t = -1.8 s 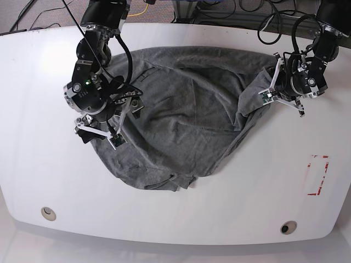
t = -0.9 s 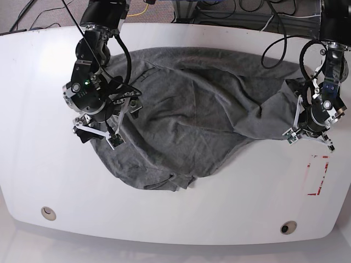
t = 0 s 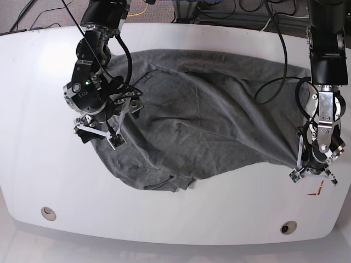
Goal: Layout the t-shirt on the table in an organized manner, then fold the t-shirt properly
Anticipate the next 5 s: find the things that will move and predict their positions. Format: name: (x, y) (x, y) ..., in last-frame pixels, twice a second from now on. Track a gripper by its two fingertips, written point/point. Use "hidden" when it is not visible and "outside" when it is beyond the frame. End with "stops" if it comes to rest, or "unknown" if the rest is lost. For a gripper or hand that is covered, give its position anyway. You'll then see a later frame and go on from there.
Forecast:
grey t-shirt: (194, 115) (197, 125) (197, 124) (197, 124) (197, 124) (197, 124) (197, 124) (197, 124) (202, 121) (206, 118) (207, 116)
robot's left gripper: (306, 170)/(306, 170) (311, 187)/(311, 186) (321, 194)/(304, 175) (334, 202)/(313, 184) (328, 159)/(302, 144) (320, 133)/(294, 124) (305, 131)/(300, 129) (299, 121)/(299, 121) (303, 97)/(303, 97) (306, 74)/(306, 74) (317, 66)/(317, 66)

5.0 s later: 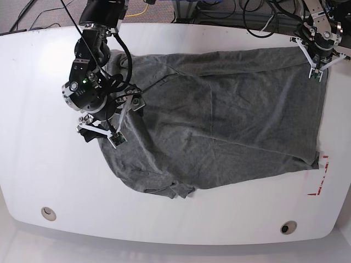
grey t-shirt: (207, 116) (207, 116) (207, 116) (207, 116) (214, 112) (219, 110) stops
robot's left gripper: (317, 66)/(317, 66) (326, 99)/(326, 99) (313, 124)/(313, 124) (304, 109)/(303, 109) (311, 88)/(311, 88) (317, 76)/(317, 76) (323, 111)/(323, 111) (316, 142)/(316, 142) (316, 141)/(316, 141) (317, 134)/(316, 134) (317, 134)/(316, 133)
robot's right gripper: (139, 118)/(109, 134) (139, 118)/(109, 134) (139, 117)/(109, 134) (138, 117)/(108, 134) (138, 117)/(108, 134) (138, 118)/(108, 134) (135, 140)/(104, 157) (141, 185)/(139, 186) (167, 176)/(166, 176) (167, 166)/(166, 167) (148, 164)/(147, 164)

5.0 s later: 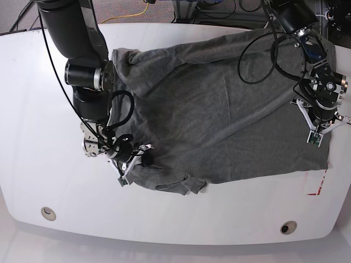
grey t-shirt: (220, 108) (217, 109) (217, 109) (217, 109) (217, 109) (212, 109) (205, 109) (200, 108) stops
robot's left gripper: (317, 134)/(316, 133) (316, 134)/(316, 134) (316, 134)/(316, 134) (316, 134)/(316, 133) (316, 134)/(316, 133) (316, 134)/(316, 134) (316, 134)/(316, 134) (316, 134)/(316, 134) (316, 134)/(315, 134) (311, 134)/(311, 134) (306, 136)/(306, 136)
robot's right gripper: (148, 164)/(147, 164) (117, 163)/(115, 163) (112, 166)/(111, 166) (143, 173)/(142, 174) (154, 150)/(153, 151) (140, 146)/(139, 147) (114, 147)/(114, 147) (117, 153)/(106, 158) (108, 162)/(84, 164) (92, 158)/(70, 155) (86, 144)/(58, 149)

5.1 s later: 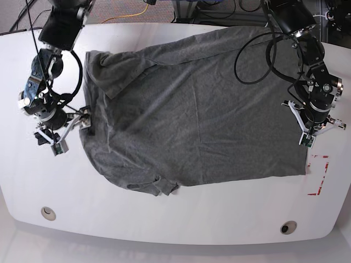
grey t-shirt: (200, 108) (200, 108) (200, 108) (200, 108) (200, 108) (200, 108) (200, 108) (200, 108) (200, 108) (198, 108) (190, 105)
robot's left gripper: (306, 136)/(306, 136) (298, 140)/(297, 140) (307, 139)/(287, 129) (314, 138)/(296, 129) (310, 142)/(292, 133) stops
robot's right gripper: (89, 139)/(61, 146) (103, 112)/(73, 123) (111, 94)/(81, 106) (109, 105)/(79, 116) (96, 132)/(68, 134) (91, 143)/(67, 141) (98, 145)/(76, 141) (102, 145)/(80, 142) (97, 142)/(89, 141) (91, 139)/(90, 139) (72, 133)/(72, 133)

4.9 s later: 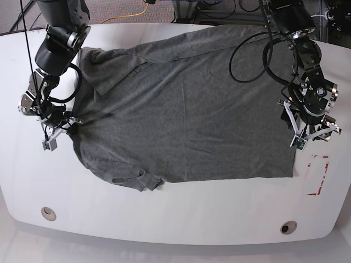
robot's left gripper: (310, 140)/(292, 132) (309, 141)/(291, 132) (300, 130)/(283, 119) (305, 131)/(286, 120) (321, 118)/(292, 107) (321, 93)/(292, 86) (322, 71)/(294, 63) (322, 66)/(295, 58) (311, 61)/(284, 53) (309, 50)/(283, 43) (300, 55)/(274, 46)
robot's right gripper: (75, 134)/(74, 134) (69, 131)/(68, 131) (79, 135)/(61, 132) (83, 137)/(62, 134) (84, 136)/(63, 133) (91, 137)/(69, 134) stops

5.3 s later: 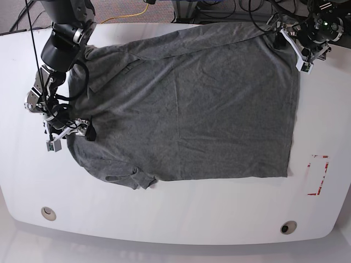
grey t-shirt: (186, 104) (185, 105) (185, 106) (182, 113) (180, 115) stops
robot's left gripper: (297, 56)/(273, 48) (286, 58)/(282, 57) (284, 63)/(283, 63) (300, 94)/(300, 93) (292, 111)/(291, 110) (292, 106)/(282, 101) (306, 111)/(290, 102) (316, 91)/(299, 82) (310, 87)/(293, 79) (307, 87)/(291, 81) (306, 87)/(290, 80)

